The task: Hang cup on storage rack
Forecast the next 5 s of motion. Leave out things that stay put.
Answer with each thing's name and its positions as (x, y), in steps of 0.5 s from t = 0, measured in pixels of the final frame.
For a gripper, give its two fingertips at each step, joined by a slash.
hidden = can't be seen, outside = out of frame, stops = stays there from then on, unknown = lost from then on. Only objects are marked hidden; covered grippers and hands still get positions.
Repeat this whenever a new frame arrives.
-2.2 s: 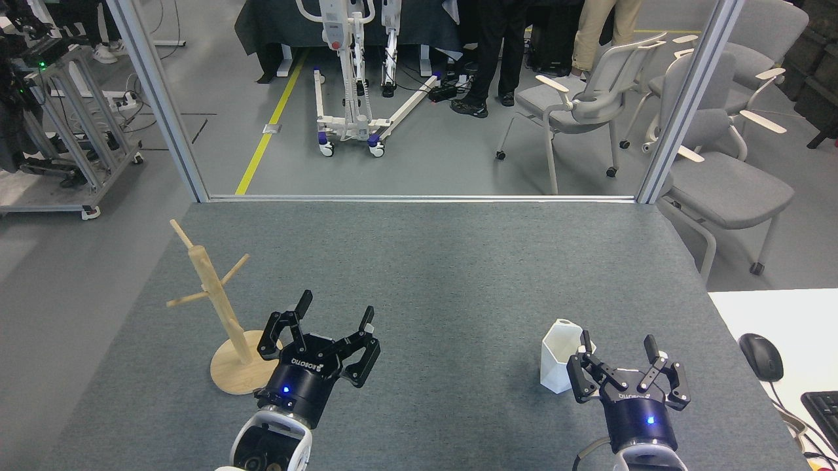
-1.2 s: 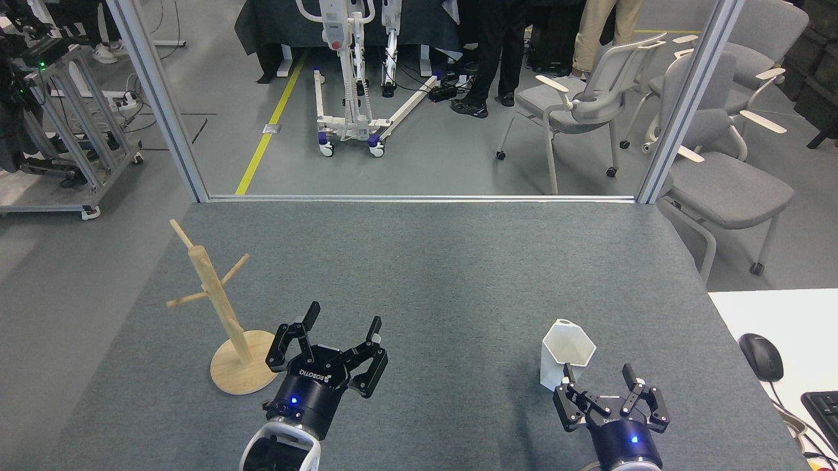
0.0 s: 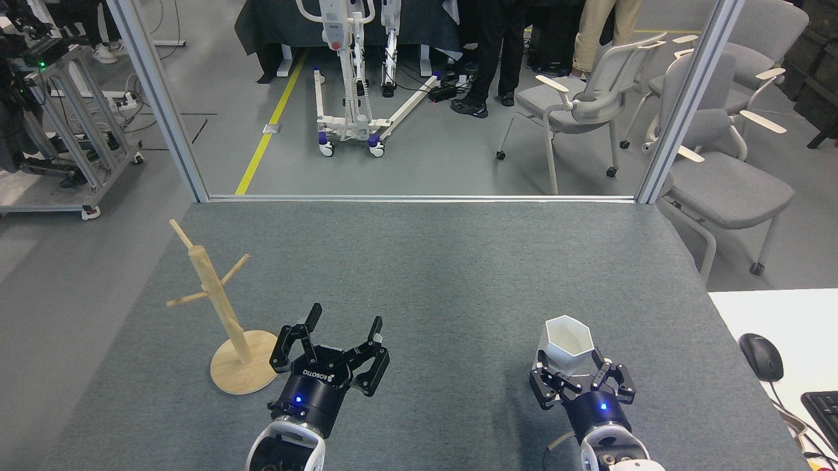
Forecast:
white hexagonal cup: (564, 351) (559, 352) (550, 341) (537, 289) (509, 240) (436, 221) (415, 228) (412, 236) (401, 240) (397, 244) (395, 246)
robot's left gripper: (323, 305)/(378, 317) (322, 305)/(377, 318) (322, 307)/(377, 319) (322, 307)/(376, 319) (326, 303)/(380, 318) (369, 317)/(422, 341) (369, 313)/(425, 325) (389, 293)/(448, 305) (399, 289)/(456, 301) (379, 283)/(435, 291) (379, 269)/(436, 277)
robot's right gripper: (595, 353)/(545, 356) (579, 346)/(533, 350) (549, 332)/(536, 334) (550, 287)/(543, 289) (507, 220)/(502, 222) (428, 206)/(424, 207) (415, 215)/(411, 216) (414, 224)/(410, 226) (399, 226)/(395, 227) (399, 231)/(395, 232) (397, 235)/(392, 236)

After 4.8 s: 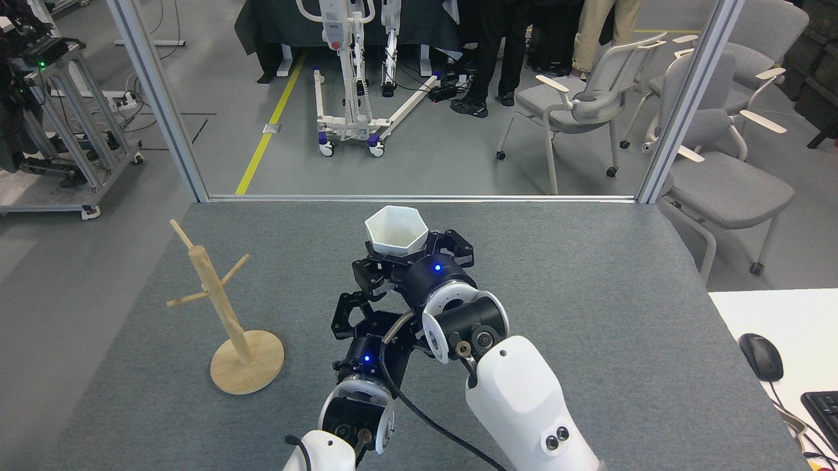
white hexagonal cup: (397, 246) (393, 247) (389, 247) (394, 246) (394, 248) (395, 248) (407, 253) (398, 265) (346, 316) (265, 352) (189, 364)
robot's left gripper: (379, 272)/(435, 281) (380, 264)/(435, 272) (377, 253)/(429, 261) (391, 242)/(413, 245) (402, 248)/(416, 251) (414, 255)/(422, 256) (420, 254)/(425, 255) (417, 259)/(422, 261) (359, 306)/(361, 306) (250, 348)/(254, 347) (173, 368)/(176, 367)
robot's right gripper: (398, 234)/(394, 235) (390, 237)/(386, 238) (388, 239)/(381, 241) (416, 237)/(370, 249) (422, 253)/(363, 265) (404, 216)/(337, 233) (514, 180)/(454, 187) (631, 277)/(575, 277) (615, 324)/(560, 325) (602, 322)/(547, 325) (599, 321)/(545, 324)

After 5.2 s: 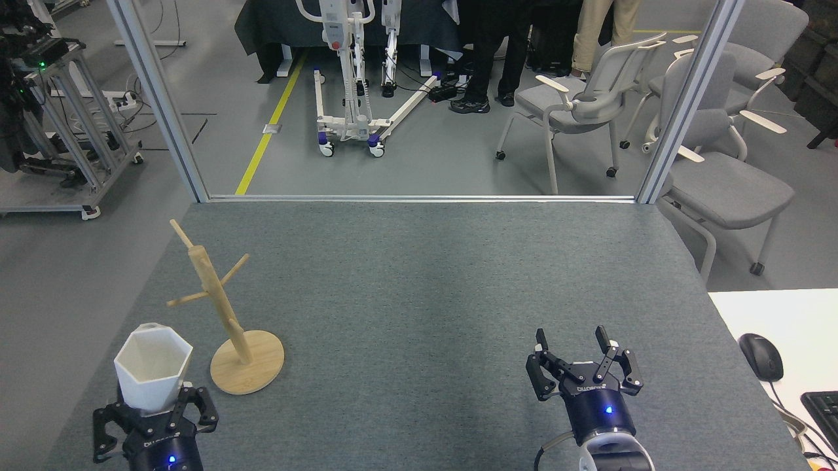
white hexagonal cup: (155, 369) (138, 353) (144, 341) (157, 332) (175, 328) (165, 332) (143, 337) (151, 327) (163, 325) (185, 328) (202, 330)
robot's left gripper: (143, 372)/(146, 371) (125, 355)/(129, 354) (130, 343)/(133, 343) (148, 333)/(152, 333) (169, 331)/(172, 331) (161, 333)/(164, 332) (142, 345)/(144, 344) (145, 331)/(147, 330) (158, 330)/(161, 329) (161, 335)/(202, 328) (169, 334)/(233, 327)
robot's right gripper: (599, 330)/(544, 333) (595, 336)/(541, 339) (594, 338)/(540, 341) (593, 341)/(540, 344) (592, 342)/(539, 345) (593, 342)/(540, 345) (593, 342)/(540, 344) (585, 343)/(532, 346) (576, 341)/(523, 343) (574, 340)/(522, 338) (576, 324)/(525, 321)

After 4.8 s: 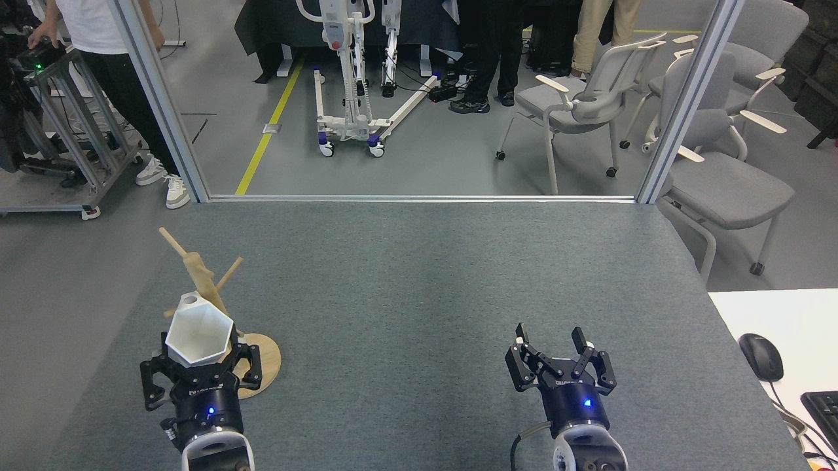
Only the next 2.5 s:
robot's left gripper: (163, 335)/(228, 326) (184, 357)/(246, 352) (256, 398)/(312, 400) (326, 310)/(383, 322) (327, 292)/(383, 298) (310, 280)/(366, 285)
robot's right gripper: (576, 332)/(524, 329) (578, 322)/(527, 319) (598, 319)/(545, 319) (617, 315)/(564, 315) (625, 329)/(571, 329) (649, 322)/(596, 318)

